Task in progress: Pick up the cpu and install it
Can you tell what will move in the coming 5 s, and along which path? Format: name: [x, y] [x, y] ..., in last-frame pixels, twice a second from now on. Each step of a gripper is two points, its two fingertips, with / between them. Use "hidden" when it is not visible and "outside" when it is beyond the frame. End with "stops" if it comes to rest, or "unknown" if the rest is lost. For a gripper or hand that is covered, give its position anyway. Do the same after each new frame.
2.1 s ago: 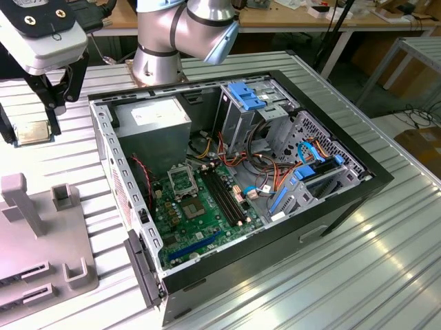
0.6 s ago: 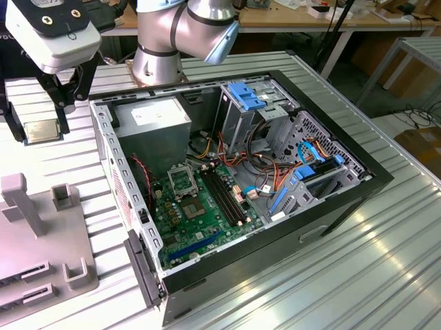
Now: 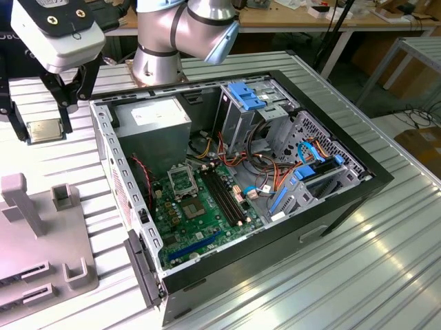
silver square CPU chip: [45, 131] [48, 130] [51, 130] [53, 129] [57, 129] [60, 129] [64, 128] [67, 127] [70, 127] [73, 126] [75, 126]
gripper: [65, 128]/[27, 134] [67, 128]/[29, 134] [69, 127]/[31, 133] [71, 127]/[34, 133] [74, 126]/[37, 132] [77, 126]/[40, 132] [81, 125]/[44, 131] [84, 125]/[48, 130] [87, 124]/[51, 130] [89, 124]/[54, 129] [92, 124]/[57, 129]

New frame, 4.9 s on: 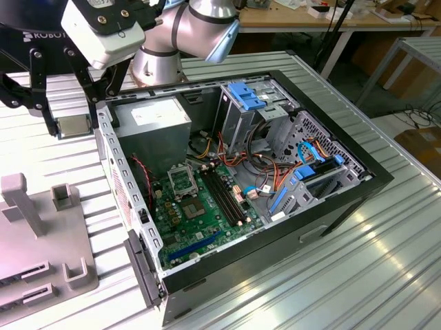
silver square CPU chip: [74, 126] [77, 125] [80, 124] [83, 124] [86, 124] [88, 124] [90, 123] [93, 123] [96, 122] [99, 122] [101, 122]
gripper: [92, 124]/[56, 129] [94, 123]/[59, 129] [97, 123]/[62, 128] [99, 122]/[64, 128] [102, 122]/[68, 127] [104, 121]/[70, 127] [106, 121]/[72, 126] [109, 121]/[75, 126] [111, 120]/[78, 125] [113, 120]/[80, 125] [117, 119]/[84, 124]

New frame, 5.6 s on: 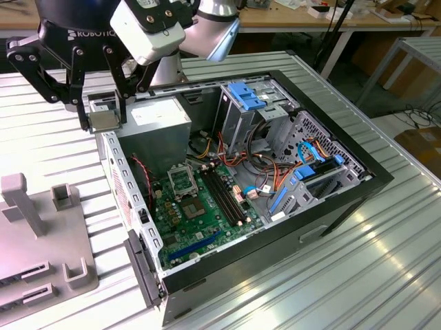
silver square CPU chip: [105, 121] [108, 121] [111, 120] [113, 120] [115, 119] [117, 119] [120, 118] [123, 118] [125, 117] [127, 117] [129, 116]
gripper: [119, 119]/[87, 124] [123, 118]/[90, 123] [125, 118]/[93, 123] [128, 118]/[96, 123] [130, 117]/[98, 122] [132, 117]/[100, 122] [134, 117]/[103, 121] [136, 116]/[105, 121] [138, 116]/[107, 121] [140, 116]/[110, 120] [143, 115]/[113, 120]

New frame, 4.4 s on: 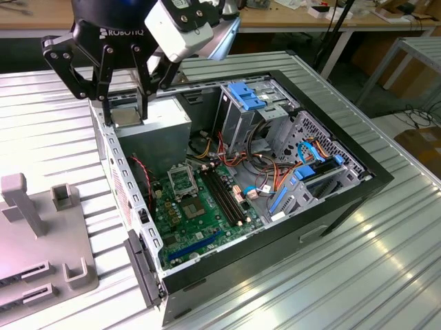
silver square CPU chip: [127, 117] [129, 116] [131, 116] [134, 116] [136, 116] [137, 115] [137, 115] [138, 115] [141, 115] [143, 114] [146, 114]
gripper: [140, 116]/[109, 120] [143, 115]/[112, 120] [145, 115]/[114, 119] [147, 114]/[117, 119] [149, 114]/[119, 119] [150, 114]/[120, 118] [151, 114]/[121, 118] [151, 114]/[122, 118] [154, 113]/[125, 118] [156, 113]/[127, 117] [158, 113]/[130, 117]

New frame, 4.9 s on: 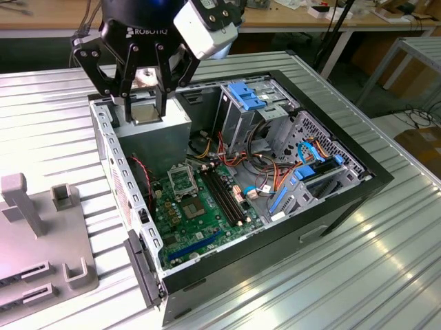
silver square CPU chip: [145, 114] [148, 113] [150, 113] [153, 113] [155, 113] [157, 113] [159, 113] [162, 114] [165, 114] [170, 113] [171, 113]
gripper: [158, 113]/[129, 117] [161, 112]/[132, 116] [163, 112]/[134, 116] [165, 111]/[137, 116] [167, 111]/[139, 115] [169, 111]/[141, 115] [171, 112]/[143, 116] [173, 113]/[145, 118] [176, 113]/[149, 117] [182, 112]/[155, 116] [183, 112]/[156, 116]

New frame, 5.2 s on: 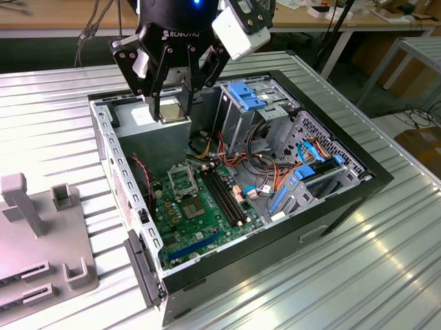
silver square CPU chip: [172, 113] [172, 113] [177, 112] [186, 111] [196, 109] [199, 109] [199, 110] [198, 111] stops
gripper: [183, 112]/[156, 116] [183, 112]/[156, 116] [185, 111]/[158, 116] [197, 110]/[171, 114] [206, 108]/[181, 112] [208, 108]/[183, 112] [208, 109]/[184, 113] [208, 110]/[183, 114] stops

